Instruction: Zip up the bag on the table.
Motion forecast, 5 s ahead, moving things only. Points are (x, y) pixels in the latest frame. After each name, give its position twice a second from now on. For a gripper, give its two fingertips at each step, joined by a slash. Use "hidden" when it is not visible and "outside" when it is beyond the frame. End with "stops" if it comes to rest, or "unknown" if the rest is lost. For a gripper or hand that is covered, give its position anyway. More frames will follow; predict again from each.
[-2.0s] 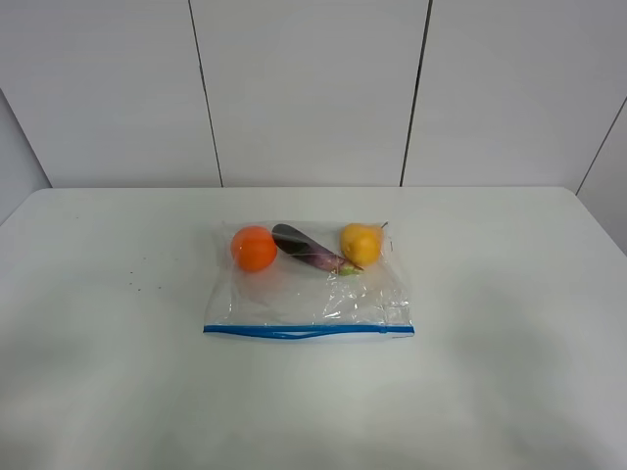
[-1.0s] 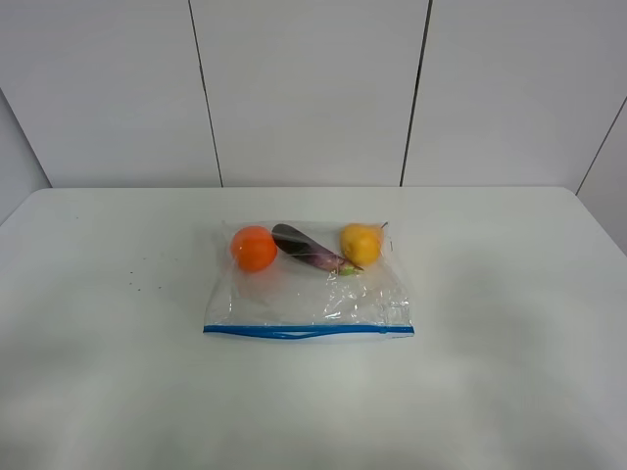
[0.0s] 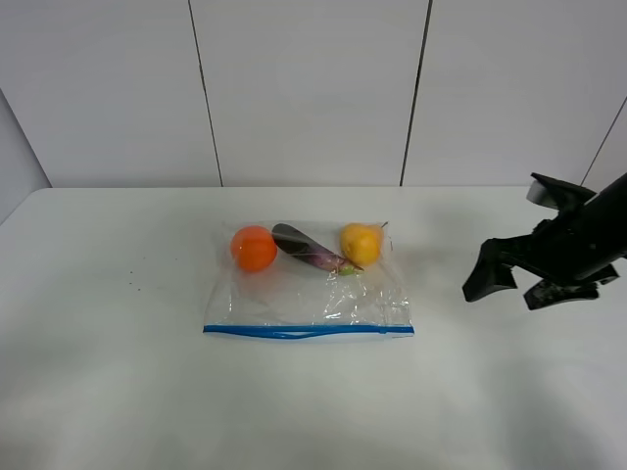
clear zip bag with blue zipper: (309, 281) (309, 281) (309, 281) (309, 281) (308, 281) (307, 280) (307, 279) (303, 274) (303, 274) (302, 275) (299, 261)
orange: (254, 249) (254, 249) (254, 249) (254, 249) (254, 249) (254, 248) (254, 247) (254, 242) (254, 242) (254, 242) (256, 234)
right gripper: (465, 297)/(527, 305) (409, 296)/(452, 303) (391, 288)/(423, 294) (387, 289)/(414, 298) (384, 297)/(409, 307) (381, 301)/(401, 314) (381, 303)/(399, 314) (386, 304)/(396, 312) (386, 304)/(395, 311) (386, 303)/(391, 309) (381, 287)/(385, 294)

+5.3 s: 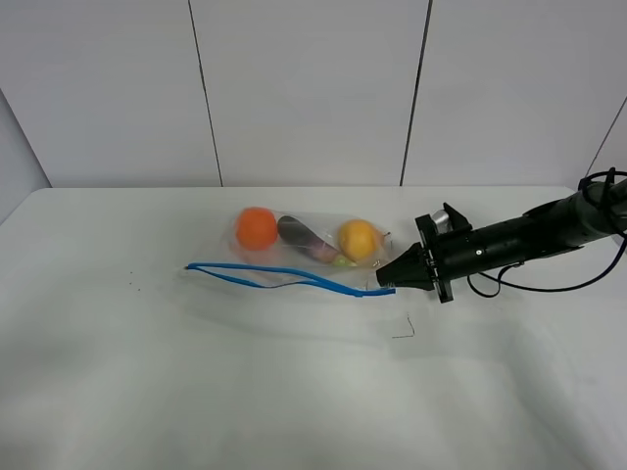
clear zip bag with blue zipper: (298, 252) (292, 245) (286, 240) stops
left gripper: outside outside outside outside outside outside outside (289, 91)/(304, 161) (345, 163)/(356, 225) (351, 211)/(359, 264) (349, 230)/(356, 281)
right gripper: (377, 277)/(381, 285) (369, 264)/(372, 272) (361, 256)/(363, 263) stops

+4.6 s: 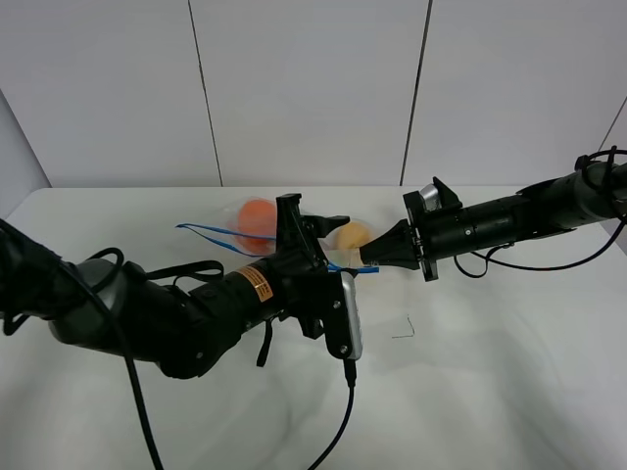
left gripper: (350, 219)/(358, 271) (349, 233)/(356, 284) (355, 242)/(360, 292) (357, 258)/(359, 286) (352, 260)/(352, 271) (351, 262)/(351, 269) (345, 257)/(345, 264) (319, 244)/(319, 252) (280, 231)/(280, 238) (256, 227)/(256, 234) (234, 224)/(235, 231)

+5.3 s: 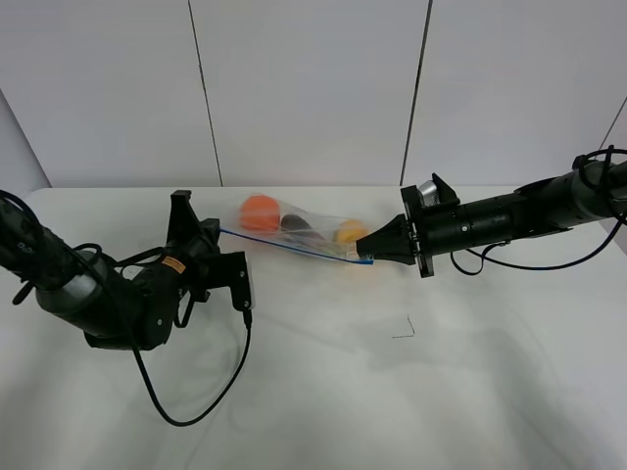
left gripper: (219, 221)/(220, 229) (186, 216)/(187, 224) (169, 208)/(170, 218) (148, 202)/(149, 216) (120, 201)/(123, 227) (126, 207)/(142, 258) (137, 207)/(150, 248) (148, 207)/(158, 238) (134, 229)/(114, 244) (104, 263)/(42, 260) outside

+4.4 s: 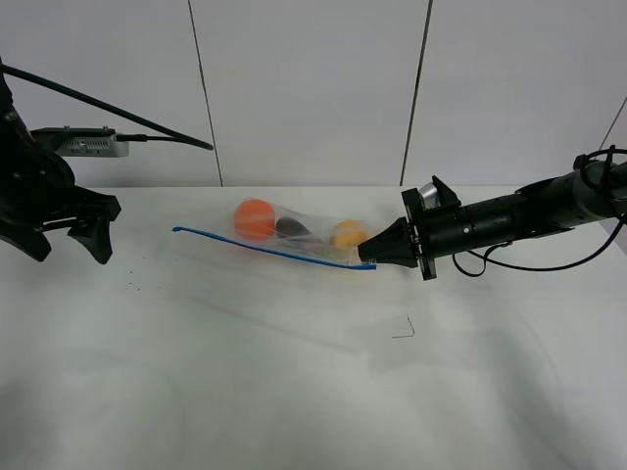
clear zip bag with blue zipper: (282, 235) (282, 235) (282, 235) (282, 235) (282, 235) (282, 235) (282, 235) (282, 236) (282, 237) (286, 266) (289, 279)
orange: (255, 219) (255, 219) (255, 219) (255, 219) (255, 219) (255, 219) (255, 219) (254, 220) (254, 221) (250, 229) (248, 233)
purple eggplant: (303, 236) (303, 236) (303, 236) (303, 236) (303, 236) (303, 236) (303, 236) (302, 237) (302, 238) (302, 248) (302, 252)
yellow pear: (350, 239) (350, 239) (350, 239) (350, 239) (350, 239) (350, 239) (350, 239) (350, 239) (351, 240) (353, 253) (353, 257)
right gripper: (359, 251)/(362, 258) (359, 251)/(362, 259) (359, 251)/(362, 259) (359, 252)/(362, 259) (359, 252)/(362, 259) (359, 252)/(362, 259) (359, 252)/(362, 259) (359, 252)/(362, 260) (359, 253)/(362, 260) (385, 237)/(421, 263) (461, 219)/(522, 217)

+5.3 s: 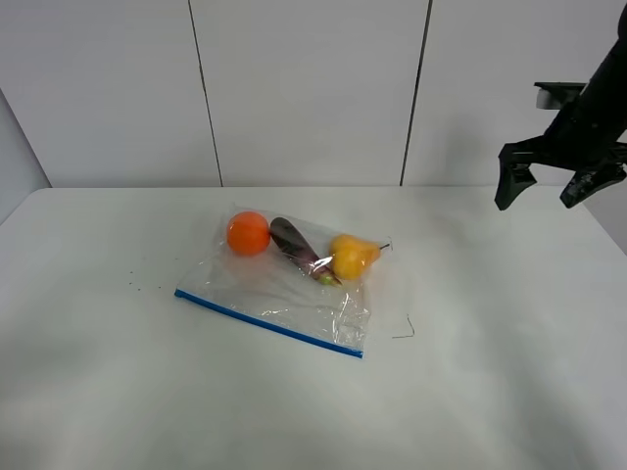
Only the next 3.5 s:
right gripper: (500, 208)/(566, 206) (520, 219)/(592, 215) (577, 324)/(625, 325) (618, 414)/(625, 421) outside outside outside outside

